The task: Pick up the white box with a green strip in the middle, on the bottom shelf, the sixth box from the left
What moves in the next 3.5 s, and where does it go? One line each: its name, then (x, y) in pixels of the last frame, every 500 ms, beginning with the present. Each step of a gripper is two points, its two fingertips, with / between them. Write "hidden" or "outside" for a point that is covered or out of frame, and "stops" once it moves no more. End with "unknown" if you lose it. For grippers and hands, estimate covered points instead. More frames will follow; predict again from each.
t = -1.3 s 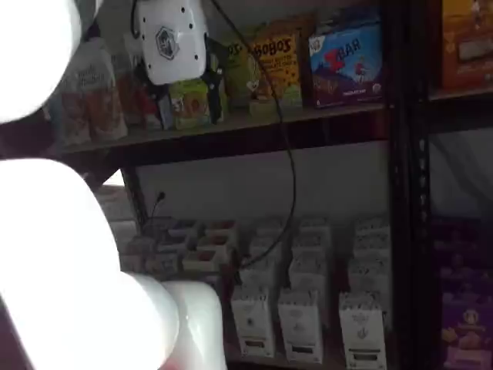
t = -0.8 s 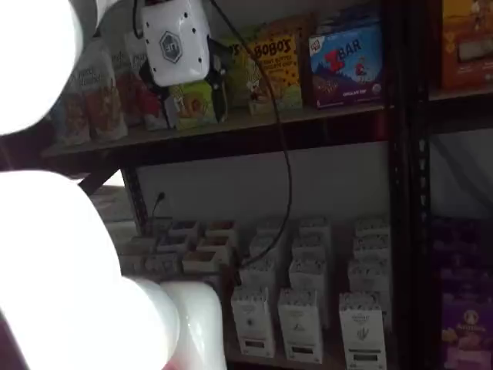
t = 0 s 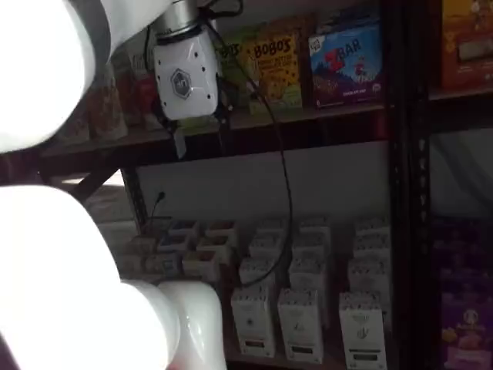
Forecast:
gripper: (184, 150)/(226, 145) (198, 179)/(239, 178) (215, 207)/(254, 207) (231, 228)/(269, 229) (249, 253)/(287, 254) (268, 270)/(304, 272) (284, 278)/(319, 279) (297, 293)/(330, 295)

